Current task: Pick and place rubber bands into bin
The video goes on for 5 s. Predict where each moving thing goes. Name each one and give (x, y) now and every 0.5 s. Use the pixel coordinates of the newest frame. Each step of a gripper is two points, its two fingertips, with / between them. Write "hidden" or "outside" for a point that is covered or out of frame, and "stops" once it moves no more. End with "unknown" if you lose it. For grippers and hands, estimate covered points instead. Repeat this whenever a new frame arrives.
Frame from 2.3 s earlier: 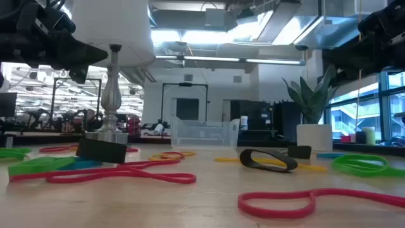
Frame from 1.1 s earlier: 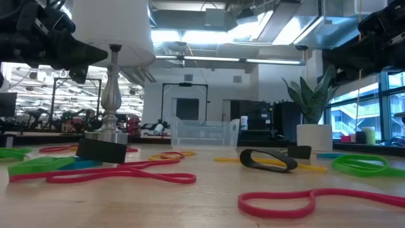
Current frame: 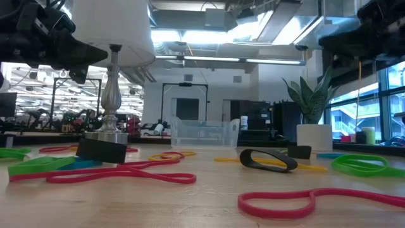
black rubber band: (299, 152) (299, 152) (299, 152) (300, 152) (301, 152) (302, 152) (304, 152) (306, 152) (308, 153) (308, 153) (277, 108)
robot's right gripper: (319, 40)/(319, 40) (280, 54)/(280, 54) (295, 110)/(297, 110) (299, 149)/(308, 149) (298, 152)/(307, 152) (296, 141)/(305, 142) (303, 149)/(309, 149) (306, 146)/(313, 146) (307, 139)/(313, 140) (307, 158)/(311, 158) (286, 120)/(286, 120)

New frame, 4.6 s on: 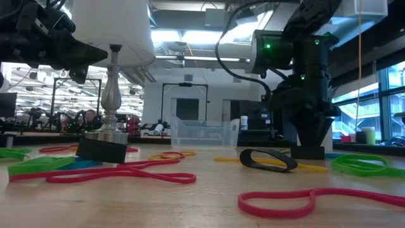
black rubber band: (308, 153) (269, 97) (218, 71) (198, 119) (201, 139) stops
robot's right gripper: (308, 158)/(310, 158) (270, 100)/(270, 100) (218, 77)/(218, 77) (201, 123)/(201, 123) (204, 141)/(204, 141) (199, 134)/(204, 135) (201, 91)/(206, 93) (219, 85)/(220, 85) (270, 74)/(270, 75) (279, 76)/(279, 76) (291, 93)/(291, 93)

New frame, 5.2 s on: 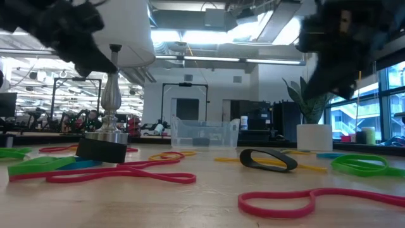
yellow rubber band: (84, 147) (84, 147) (84, 147) (83, 148) (80, 136) (77, 114) hidden hidden hidden hidden (198, 90)
red rubber band: (65, 149) (65, 149) (65, 149) (65, 149) (69, 144) (75, 134) (96, 138) (120, 146) (134, 151) stops
robot's left gripper: (117, 73)/(117, 73) (105, 103)/(105, 103) (76, 121)/(78, 122) (78, 140)/(78, 142) (72, 149)/(72, 149) (81, 96)/(81, 96) (103, 66)/(103, 66) (122, 46)/(123, 46) outside (200, 16)/(200, 16) (215, 72)/(215, 72)
robot's right gripper: (306, 96)/(306, 96) (330, 91)/(330, 91) (335, 88)/(335, 88) (338, 88)/(338, 88) (338, 88)/(338, 88) (338, 88)/(338, 88) (338, 88)/(338, 88) (338, 88)/(338, 88) (337, 88)/(337, 88) (336, 89)/(336, 89) (323, 90)/(323, 90)

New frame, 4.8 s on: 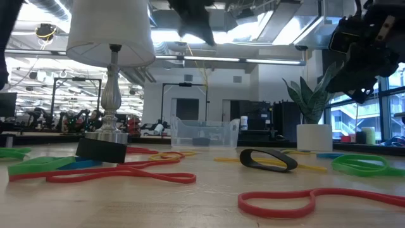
yellow rubber band: (204, 71) (189, 118) (192, 137) (193, 139) (193, 140) stops
blue rubber band: (334, 156) (334, 156) (334, 156) (334, 156) (334, 156) (334, 156) (334, 156) (334, 156) (334, 156) (335, 155) (302, 112)
robot's left gripper: (215, 46)/(215, 46) (197, 106)/(197, 106) (192, 128)/(192, 128) (189, 123)/(191, 124) (197, 85)/(197, 85) (181, 70)/(181, 70) (132, 68)/(132, 68) (108, 48)/(108, 48) stops
robot's right gripper: (327, 90)/(327, 90) (321, 91)/(321, 91) (313, 97)/(313, 97) (314, 98)/(314, 98) (314, 98)/(314, 100) (314, 98)/(314, 99) (299, 86)/(299, 86) (338, 126)/(339, 126) (340, 150)/(348, 149) (354, 164)/(358, 163) (320, 115)/(320, 115)

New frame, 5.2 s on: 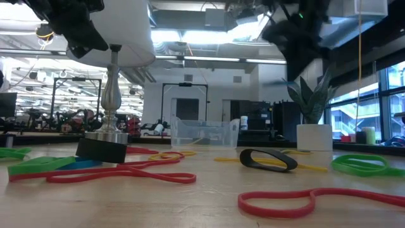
blue rubber band: (280, 84) (237, 73) (212, 99) (213, 122) (214, 134) (215, 137) stops
robot's left gripper: (107, 49)/(107, 49) (107, 49)/(107, 49) (107, 49)/(107, 49) (107, 49)/(107, 49) (107, 49)/(107, 49) (121, 59)/(121, 59) (137, 59)/(137, 59) (133, 98)/(133, 96) (121, 136)/(121, 137) (111, 145)/(108, 146) (105, 150)/(103, 150)
robot's right gripper: (286, 83)/(286, 83) (237, 70)/(237, 70) (218, 110)/(218, 110) (218, 124)/(220, 124) (217, 114)/(221, 114) (226, 69)/(226, 69) (281, 64)/(281, 64) (314, 89)/(314, 89) (325, 88)/(325, 89) stops

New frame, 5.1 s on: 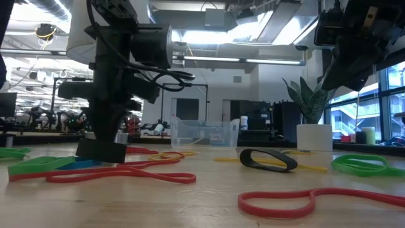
red rubber band: (118, 150) (118, 150) (117, 146) (124, 116) (150, 91) (180, 78) (199, 102) (193, 131) (191, 139) stops
robot's left gripper: (106, 150)/(104, 150) (103, 157)/(102, 158) (104, 146)/(104, 146) (128, 90)/(128, 90) (163, 54)/(163, 54) (191, 46)/(191, 46) (200, 85)/(200, 85) (193, 117)/(193, 117) (188, 118)/(190, 118) (195, 90)/(197, 89) (200, 73)/(200, 73)
robot's right gripper: (325, 88)/(325, 89) (325, 88)/(325, 89) (325, 88)/(324, 89) (322, 87)/(322, 88) (321, 85)/(321, 86) (315, 86)/(315, 87) (307, 87)/(307, 88) (302, 90)/(302, 91) stops

